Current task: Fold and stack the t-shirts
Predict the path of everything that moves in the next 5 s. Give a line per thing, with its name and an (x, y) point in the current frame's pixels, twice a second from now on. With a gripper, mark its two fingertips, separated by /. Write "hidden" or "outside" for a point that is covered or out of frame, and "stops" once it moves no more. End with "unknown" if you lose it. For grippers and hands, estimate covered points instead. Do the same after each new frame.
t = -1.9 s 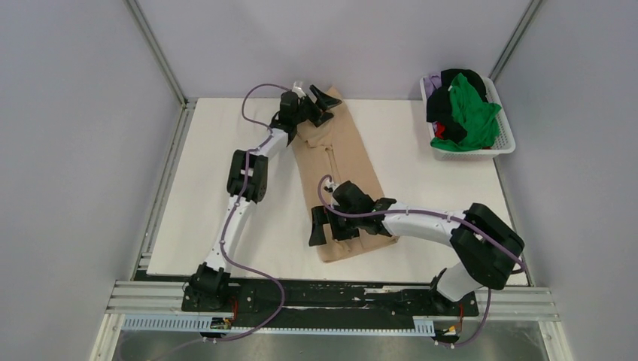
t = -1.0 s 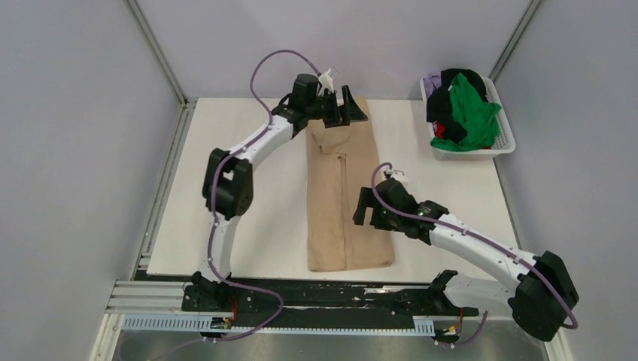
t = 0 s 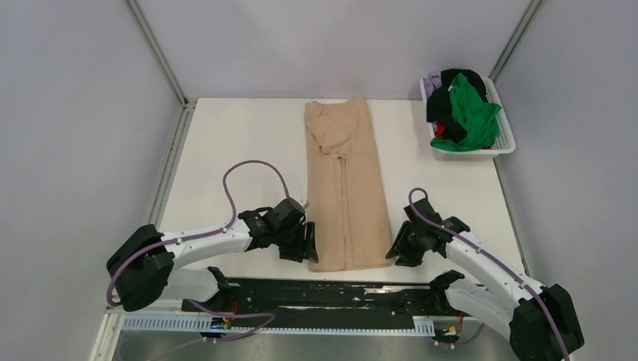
tan t-shirt: (346, 186) (346, 186) (346, 185) (345, 174) (345, 161) (344, 156) stops
robot's left gripper: (303, 260)/(318, 260) (307, 269)/(317, 270) (317, 270)/(317, 270) (330, 236)/(330, 236) (322, 192)/(322, 192) (319, 168)/(319, 168) (313, 163)/(325, 160) (301, 156)/(323, 149) (302, 198)/(323, 195) (312, 196)/(317, 195) (315, 196)/(315, 196)
robot's right gripper: (387, 257)/(395, 262) (383, 267)/(385, 268) (380, 265)/(381, 265) (374, 237)/(374, 238) (376, 191)/(376, 192) (376, 167)/(376, 168) (372, 155)/(377, 158) (368, 154)/(388, 167) (373, 188)/(394, 201) (372, 191)/(393, 203) (374, 192)/(386, 199)

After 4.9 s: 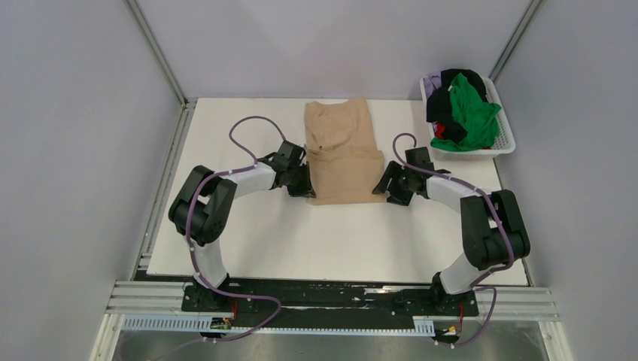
tan t-shirt: (344, 153) (341, 159) (334, 188) (331, 183) (328, 180) (328, 178) (332, 175) stops
robot's left gripper: (315, 196)/(315, 196) (311, 203)/(311, 203) (302, 222)/(302, 222) (298, 204)/(298, 204) (291, 174)/(291, 174) (292, 159)/(292, 159) (291, 155)/(294, 153) (281, 150)/(299, 138) (305, 163)/(323, 154) (311, 149)/(328, 138) (310, 156)/(327, 145)
robot's right gripper: (374, 192)/(387, 200) (376, 201)/(377, 201) (372, 219)/(372, 219) (368, 195)/(369, 195) (368, 168)/(368, 168) (367, 155)/(367, 156) (367, 148)/(368, 148) (365, 132)/(378, 146) (346, 155)/(363, 163) (342, 138)/(359, 146) (340, 143)/(357, 153)

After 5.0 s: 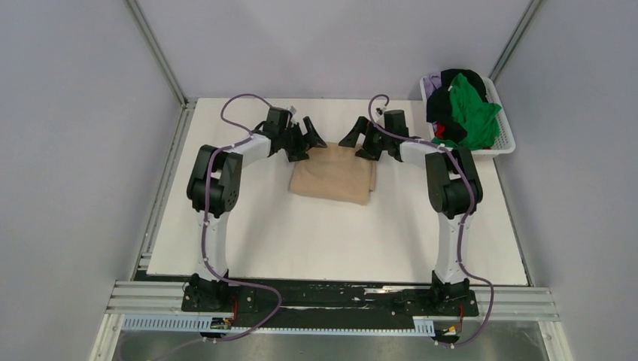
tan t-shirt: (334, 174) (346, 206) (346, 206) (346, 204) (346, 204) (346, 204) (346, 204) (346, 204) (347, 204) (332, 191) (280, 156)
robot's left gripper: (310, 158)/(327, 147) (313, 194)/(334, 186) (317, 174)/(338, 166) (312, 177)/(333, 168) (309, 159)/(330, 153) (327, 239)/(345, 238) (323, 237)/(342, 237) (296, 216)/(320, 214) (306, 211)/(321, 209) (307, 194)/(307, 194) (248, 144)/(248, 144)
robot's right gripper: (340, 145)/(357, 155) (345, 167)/(365, 177) (346, 159)/(365, 168) (348, 162)/(366, 174) (358, 155)/(377, 165) (359, 207)/(374, 219) (362, 213)/(378, 228) (373, 200)/(392, 210) (375, 205)/(396, 215) (385, 198)/(407, 209) (390, 199)/(413, 211)

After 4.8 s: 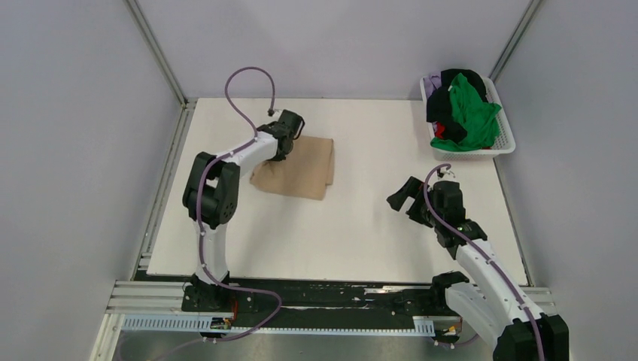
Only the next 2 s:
tan t-shirt: (295, 167) (250, 134) (237, 125) stops
robot's left gripper: (265, 156)/(265, 156) (218, 119)/(218, 119) (196, 110)/(215, 117) (204, 113)/(230, 112) (253, 184)/(279, 183)

